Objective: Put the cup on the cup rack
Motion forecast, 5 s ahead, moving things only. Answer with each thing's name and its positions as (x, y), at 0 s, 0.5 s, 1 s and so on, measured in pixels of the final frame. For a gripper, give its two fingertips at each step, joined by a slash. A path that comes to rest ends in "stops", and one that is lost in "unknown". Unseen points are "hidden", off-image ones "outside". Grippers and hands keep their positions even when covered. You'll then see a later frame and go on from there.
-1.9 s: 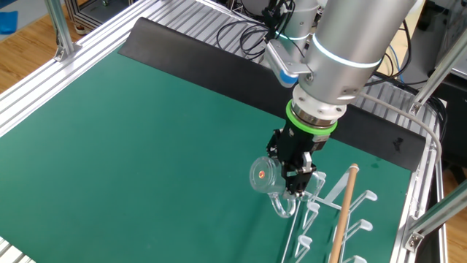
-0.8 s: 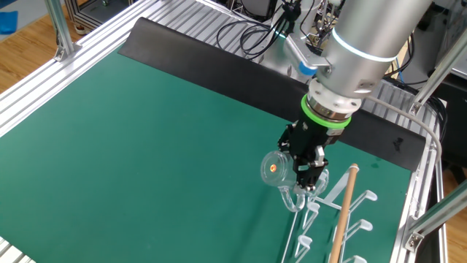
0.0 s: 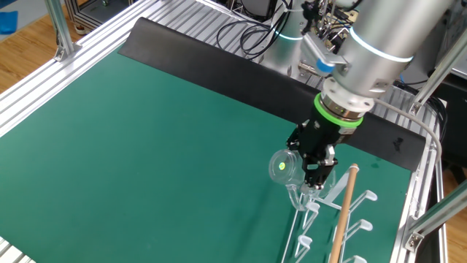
clear glass mug: (301, 178) (303, 178) (305, 177) (307, 178) (309, 178) (310, 179) stops
gripper: (305, 189)/(292, 163) (308, 188)/(294, 163) (309, 188)/(295, 164) (310, 189)/(297, 164) (313, 190)/(300, 166) stops

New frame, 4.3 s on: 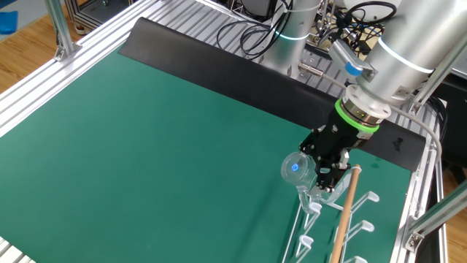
gripper: (315, 192)/(302, 168) (315, 192)/(302, 168) (315, 192)/(302, 168) (315, 192)/(303, 168) (318, 192)/(304, 166) (322, 191)/(308, 164) (324, 188)/(309, 161) (330, 184)/(315, 157) (329, 181)/(313, 154) (326, 177)/(309, 150) (321, 177)/(303, 149)

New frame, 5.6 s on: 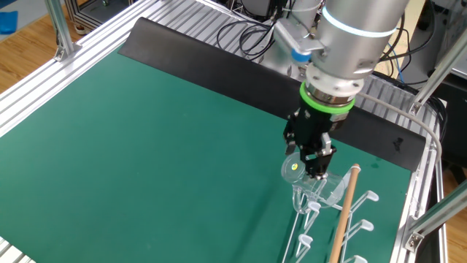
gripper: (308, 181)/(291, 156) (296, 185)/(282, 164) (292, 195)/(279, 174) (283, 199)/(271, 178) (279, 199)/(267, 179) (277, 194)/(265, 175) (278, 188)/(269, 174) (281, 185)/(272, 172) (281, 182)/(273, 169) stops

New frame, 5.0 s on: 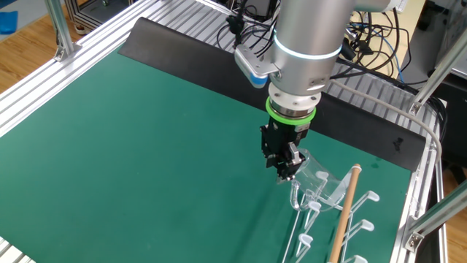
gripper: (281, 180)/(272, 168) (279, 180)/(269, 167) (283, 184)/(266, 160) (291, 183)/(272, 159) (294, 179)/(275, 155) (296, 178)/(277, 154) (298, 179)/(279, 155) (300, 179)/(282, 156) (299, 176)/(287, 161) (299, 173)/(293, 166) (299, 173)/(295, 167)

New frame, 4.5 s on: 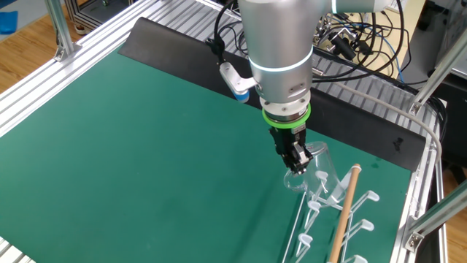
clear glass mug: (318, 175) (320, 174) (322, 174) (325, 176) (328, 177) (328, 178) (331, 180) (333, 183) (333, 186) (332, 188) (331, 191)
gripper: (298, 174)/(292, 166) (299, 172)/(294, 167) (300, 173)/(297, 168) (304, 172)/(301, 168) (308, 172)/(304, 168) (308, 173)/(305, 169) (312, 175)/(309, 170) (315, 179)/(312, 174) (315, 182)/(312, 177) (316, 184)/(312, 177) (320, 190)/(309, 171)

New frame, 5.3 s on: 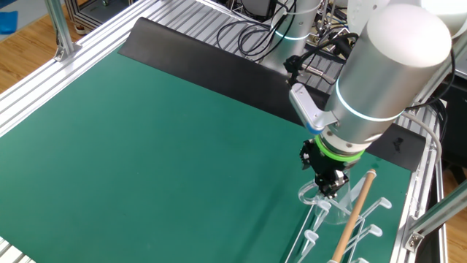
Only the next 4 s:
gripper: (321, 192)/(308, 170) (321, 196)/(304, 167) (316, 198)/(299, 169) (308, 194)/(296, 174) (300, 189)/(294, 179) (289, 184)/(289, 184) (280, 185)/(280, 185) (273, 183)/(273, 183) (273, 183)/(273, 183)

